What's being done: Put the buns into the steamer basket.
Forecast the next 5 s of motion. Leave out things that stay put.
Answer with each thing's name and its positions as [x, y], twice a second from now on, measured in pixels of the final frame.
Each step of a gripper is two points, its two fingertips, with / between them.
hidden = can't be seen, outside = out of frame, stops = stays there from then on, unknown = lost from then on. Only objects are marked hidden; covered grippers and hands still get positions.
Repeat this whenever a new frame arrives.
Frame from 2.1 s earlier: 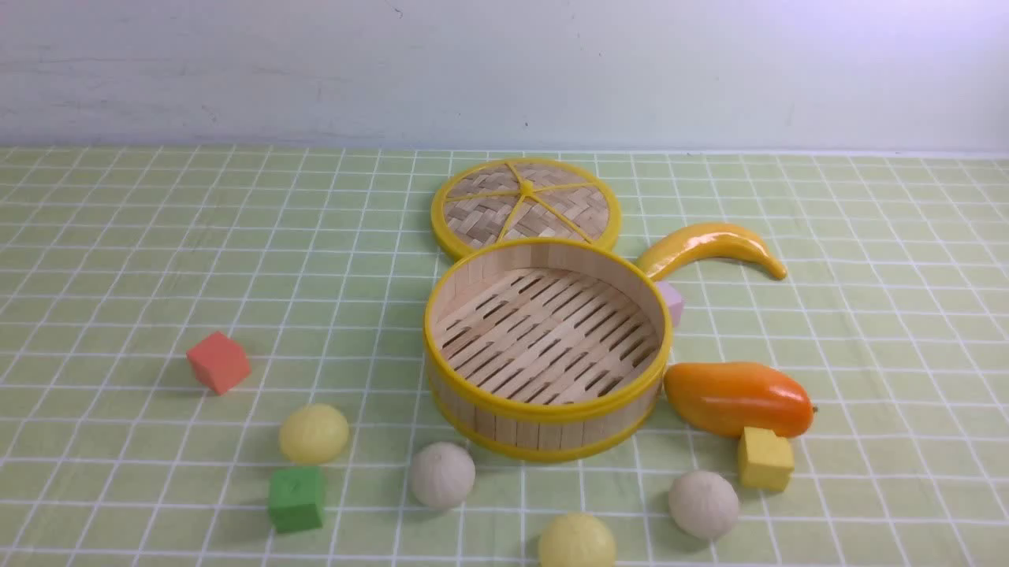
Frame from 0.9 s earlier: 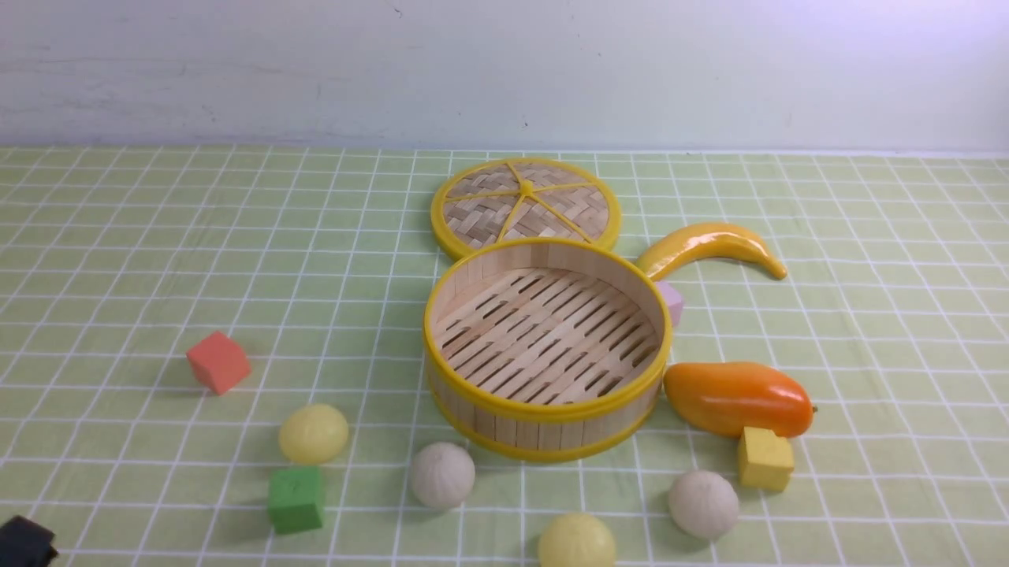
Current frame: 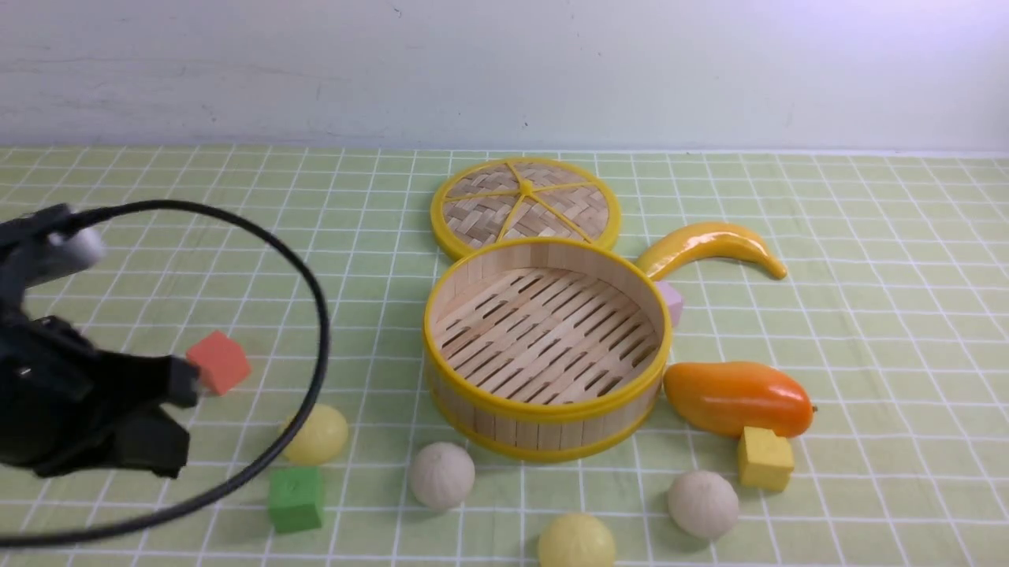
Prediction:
yellow bun: [314, 435] [314, 435] [314, 435] [368, 400] [436, 357] [477, 329] [479, 324] [479, 324] hidden hidden [479, 324]
white bun: [441, 476] [441, 476] [441, 476] [441, 476] [441, 476] [441, 476] [441, 476] [441, 476] [466, 430] [506, 353] [524, 368]
robot's left gripper: [175, 451]/[175, 451] [301, 399]/[302, 399] [298, 408]/[335, 413] [318, 420]/[320, 420] [444, 282]/[444, 282] [469, 306]/[500, 314] [422, 349]/[452, 357] [425, 444]/[460, 454] [436, 460]/[446, 463] [503, 340]/[503, 340] [515, 342]/[560, 357]

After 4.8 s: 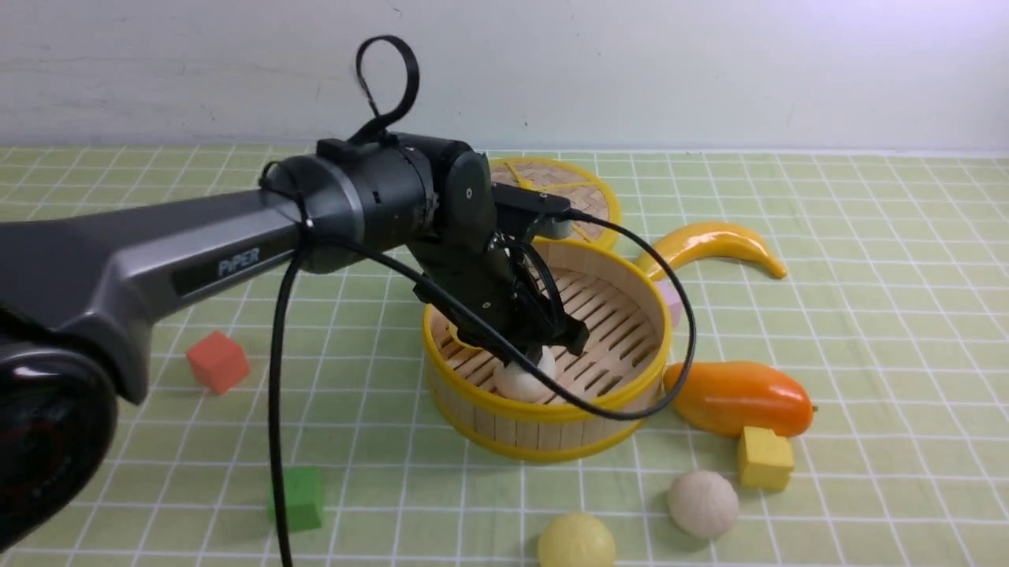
yellow bun: [577, 545] [577, 545] [577, 545] [574, 545] [613, 459] [611, 413] [597, 381] [583, 350] stops
robot's left gripper: [527, 357]/[539, 362] [519, 331]/[568, 346] [582, 510]/[591, 518] [563, 505]/[593, 534] [597, 477]/[597, 477] [607, 314]/[608, 315] [553, 310]/[614, 336] [440, 249]/[440, 249] [176, 504]/[176, 504] outside outside
robot's right gripper: outside outside outside outside outside outside outside outside outside outside [920, 513]/[925, 512]

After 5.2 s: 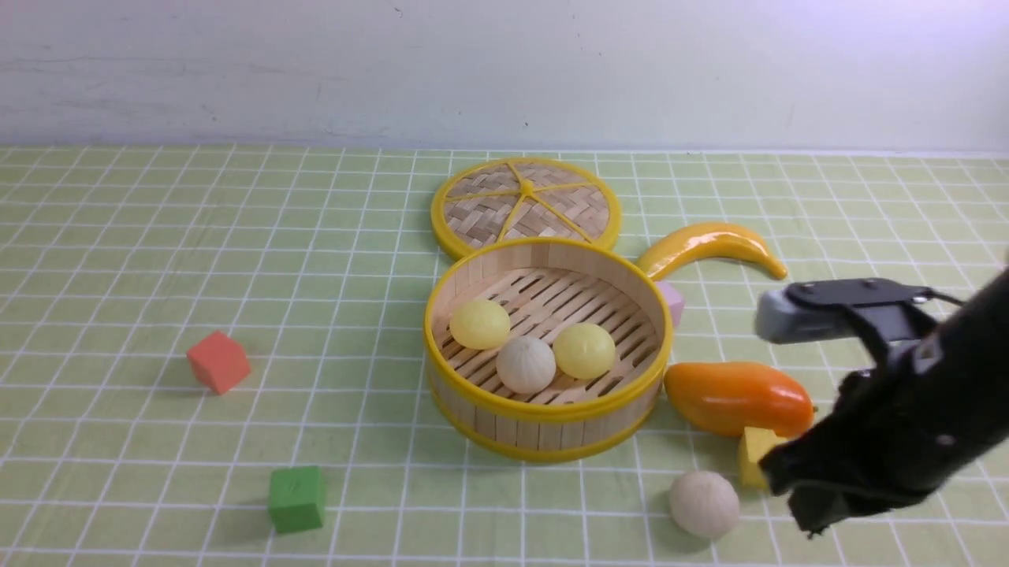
white bun: [703, 504] [703, 504] [703, 504] [640, 416] [577, 328] [550, 291] stops
robot's right gripper: [805, 514]/[811, 512] [681, 474]/[720, 466] [682, 483]/[703, 478] [649, 309]/[652, 309] [546, 273]/[557, 271] [587, 223]/[650, 211] [868, 309]/[868, 309] outside outside stops

